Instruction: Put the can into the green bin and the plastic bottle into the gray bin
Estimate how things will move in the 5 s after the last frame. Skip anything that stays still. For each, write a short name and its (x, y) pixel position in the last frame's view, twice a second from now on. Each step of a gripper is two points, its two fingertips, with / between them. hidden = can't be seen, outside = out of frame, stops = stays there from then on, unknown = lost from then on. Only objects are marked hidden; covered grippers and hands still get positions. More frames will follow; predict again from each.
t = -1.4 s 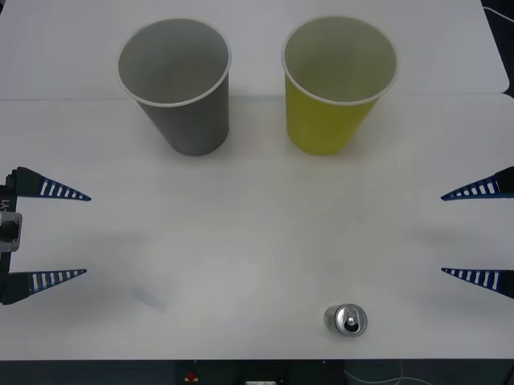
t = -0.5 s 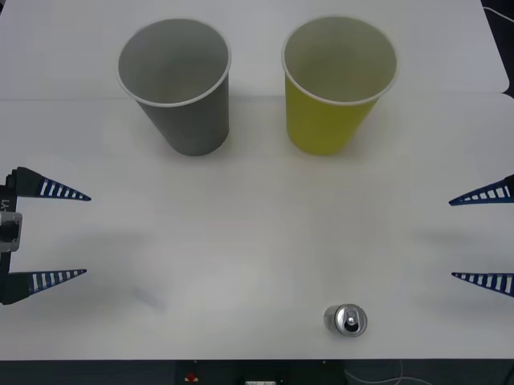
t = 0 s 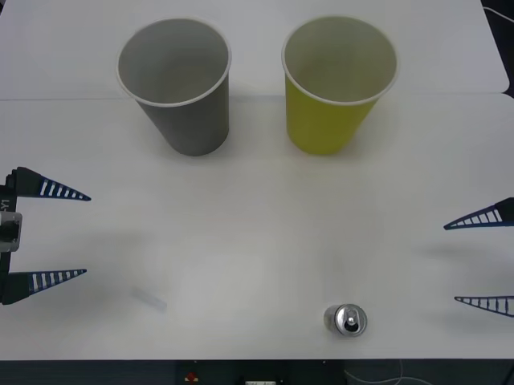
black Pepsi can: (345, 320) (345, 320) (345, 320) (345, 320) (345, 320) (345, 320) (346, 319) (349, 316) (354, 301) (363, 266) (393, 227)
robot's right gripper: (459, 300)/(446, 235) (455, 318)/(441, 253) (441, 335)/(428, 271) (412, 349)/(403, 286) (370, 348)/(364, 288) (336, 353)/(333, 293) (334, 337)/(332, 306) (334, 323)/(334, 319) (337, 308)/(337, 304) (346, 267)/(346, 264) (373, 230)/(374, 227)

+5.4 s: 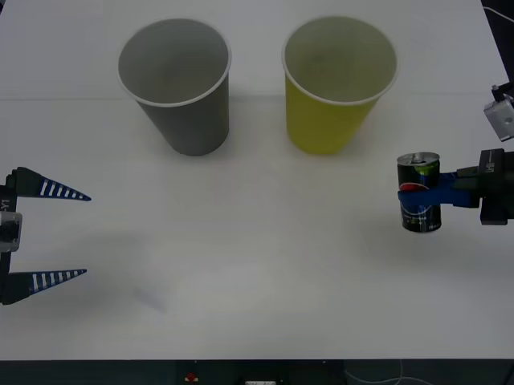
black Pepsi can: (419, 192) (447, 136) (425, 86) (402, 38) (378, 37) (349, 49) (317, 97) stops
robot's right gripper: (401, 192)/(402, 191) (427, 136)/(428, 135) (423, 72)/(424, 71) (380, 44)/(382, 42) (347, 38)/(350, 37) (336, 48)/(360, 33) (343, 53)/(374, 32) (379, 87)/(399, 54) (423, 166)/(428, 110) (462, 232)/(455, 165) (484, 271)/(471, 200)

